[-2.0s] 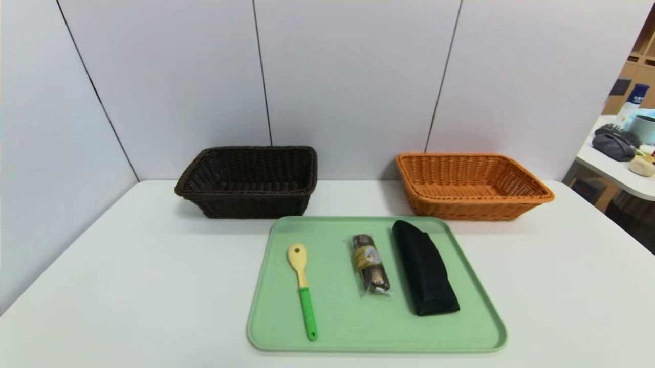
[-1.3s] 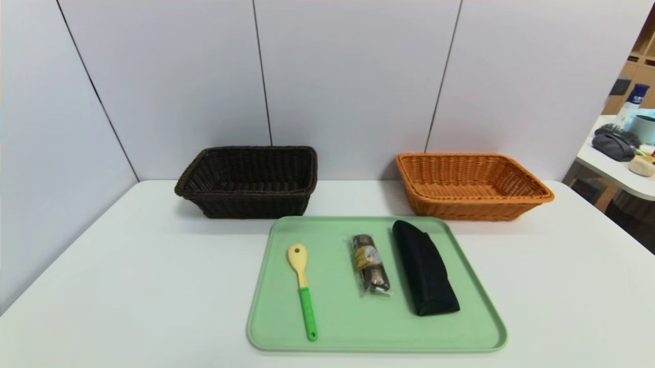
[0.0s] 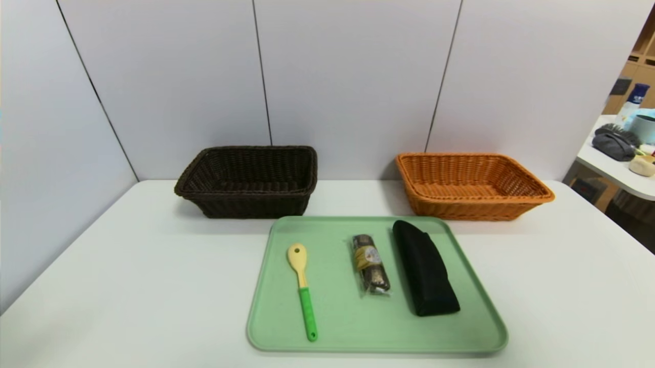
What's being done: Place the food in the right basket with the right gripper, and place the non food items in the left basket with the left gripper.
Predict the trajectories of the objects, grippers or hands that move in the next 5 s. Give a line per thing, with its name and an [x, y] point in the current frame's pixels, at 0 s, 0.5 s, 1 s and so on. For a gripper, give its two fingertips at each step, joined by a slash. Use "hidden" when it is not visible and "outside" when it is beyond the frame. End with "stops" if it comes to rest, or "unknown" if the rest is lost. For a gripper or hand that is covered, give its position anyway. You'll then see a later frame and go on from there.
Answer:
wrapped sausage with yellow label: [370, 265] [370, 265] [370, 265] [370, 265] [370, 265] [370, 265] [370, 265] [370, 265] [370, 265] [370, 258] [369, 241]
robot's left gripper: outside [66, 192]/[133, 199] [132, 199]/[197, 209] [153, 207]/[216, 218] [151, 206]/[214, 215] stops
robot's right gripper: outside [530, 106]/[599, 88] [414, 187]/[466, 164] [360, 221]/[413, 202] [339, 249]/[396, 235] [337, 258]/[391, 248] [343, 260]/[394, 251] [342, 259]/[393, 251] [356, 258]/[379, 254] [366, 256]/[372, 255] [365, 237]/[370, 235]

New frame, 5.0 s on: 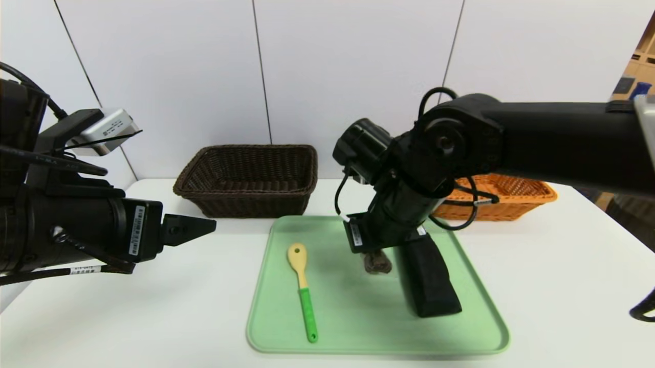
wrapped sausage with yellow label: [369, 241] [407, 171] [468, 133] [481, 144] [478, 156] [475, 169] [472, 175] [470, 178] stops
robot's left gripper: [150, 206]/[213, 213] [148, 209]/[212, 216] [152, 214]/[215, 222] [165, 204]/[227, 210] [173, 205]/[233, 212] [182, 203]/[240, 210] [182, 205]/[241, 211] [183, 207]/[241, 213] [182, 203]/[240, 209] [177, 201]/[237, 206] [176, 202]/[236, 207]
robot's right gripper: [365, 237]/[370, 235] [405, 155]/[411, 156] [477, 120]/[483, 122] [486, 138]/[492, 140] [486, 157]/[491, 159] [482, 167]/[487, 169] [476, 174]/[481, 175] [466, 170]/[491, 178] [463, 127]/[504, 137] [462, 109]/[523, 112] [463, 175]/[533, 176]

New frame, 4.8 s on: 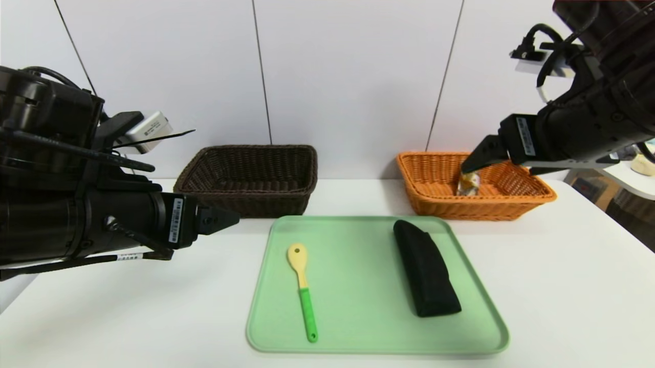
black glasses case: [426, 269] [426, 269] [426, 269] [426, 269] [426, 269] [426, 269] [426, 269] [424, 269] [422, 267] [414, 259] [412, 255]
robot's left gripper: [178, 201]/[238, 207] [172, 204]/[233, 210] [169, 205]/[230, 212] [165, 207]/[226, 213] [158, 207]/[221, 213] [156, 206]/[219, 212] [156, 206]/[219, 212] [155, 206]/[218, 212] stops
robot's right gripper: [473, 155]/[543, 154] [438, 197]/[506, 198] [421, 223]/[484, 221] [402, 247]/[463, 245] [394, 257]/[452, 256] [395, 255]/[452, 257] [396, 257]/[451, 259] [394, 257]/[449, 260] [408, 258]/[435, 259] [411, 255]/[426, 255] [408, 242]/[423, 242]

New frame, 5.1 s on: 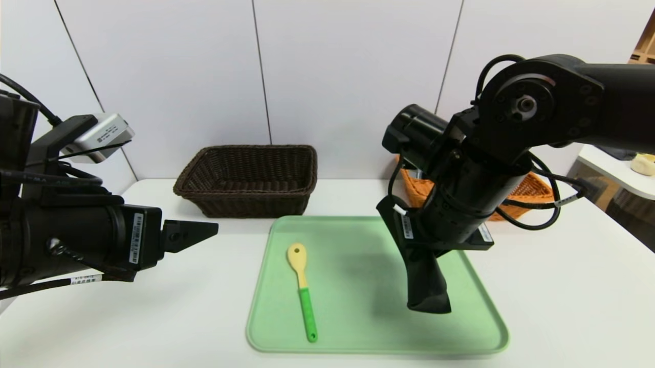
black glasses case: [416, 256] [388, 212] [342, 139] [317, 107] [296, 112] [289, 134] [288, 150] [291, 152] [295, 146] [286, 163] [283, 168]
robot's left gripper: [152, 210]/[215, 216] [148, 217]/[211, 223] [147, 218]/[211, 226] [137, 232]/[202, 239] [129, 232]/[196, 239] [124, 235]/[192, 241] [124, 234]/[192, 240] [128, 239]/[195, 246] [133, 239]/[199, 247] stops
robot's right gripper: [412, 245]/[428, 245] [388, 205]/[402, 205] [344, 134]/[357, 135] [319, 93]/[331, 94] [295, 99]/[307, 99] [291, 121]/[301, 120] [288, 141]/[297, 140] [293, 143]/[302, 142] [297, 136]/[306, 135] [289, 131]/[314, 130] [286, 124]/[323, 123]

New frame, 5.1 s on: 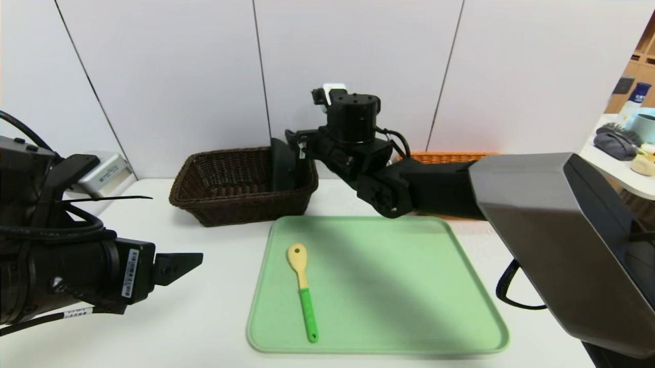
robot's left gripper: [133, 238]/[199, 246] [155, 221]/[221, 232] [213, 212]/[279, 219] [252, 209]/[315, 219] [258, 219]/[319, 230] [258, 241]/[319, 243] [274, 256]/[331, 252] [280, 267]/[335, 262] [277, 277]/[332, 272] stops
robot's right gripper: [289, 119]/[328, 117] [313, 97]/[362, 93] [387, 120]/[445, 106] [514, 177]/[588, 156] [547, 200]/[625, 185] [566, 200]/[647, 187] [569, 207]/[651, 197] [565, 209]/[646, 199] stops

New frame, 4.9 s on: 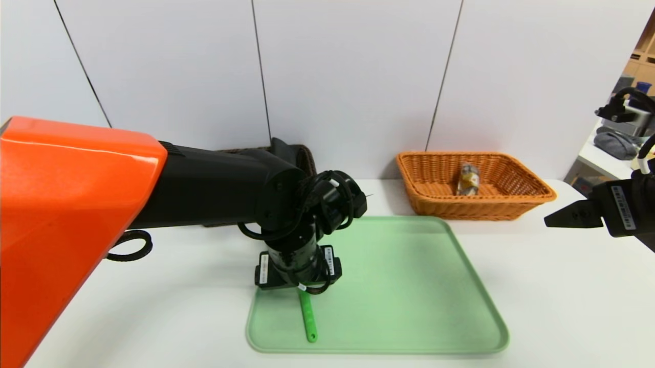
wooden spoon with green handle: [303, 289] [303, 289] [303, 290] [304, 292] [304, 292] [304, 292] [308, 292] [318, 290] stops
robot's left gripper: [278, 280]/[333, 274] [279, 280]/[333, 275] [279, 281]/[334, 274] [293, 279]/[321, 276] [306, 277]/[307, 277] [306, 276]/[308, 276] [302, 278]/[310, 277] [287, 279]/[325, 275] [290, 264]/[338, 256] [293, 268]/[344, 260] [294, 270]/[346, 262]
robot's right gripper: [564, 210]/[645, 200] [564, 212]/[645, 202] [562, 215]/[643, 204] [562, 216]/[642, 205] [563, 216]/[644, 206] [564, 216]/[645, 206] [561, 220]/[641, 209] [560, 221]/[639, 211] [560, 227]/[639, 216] [564, 230]/[644, 219] [566, 234]/[646, 222]

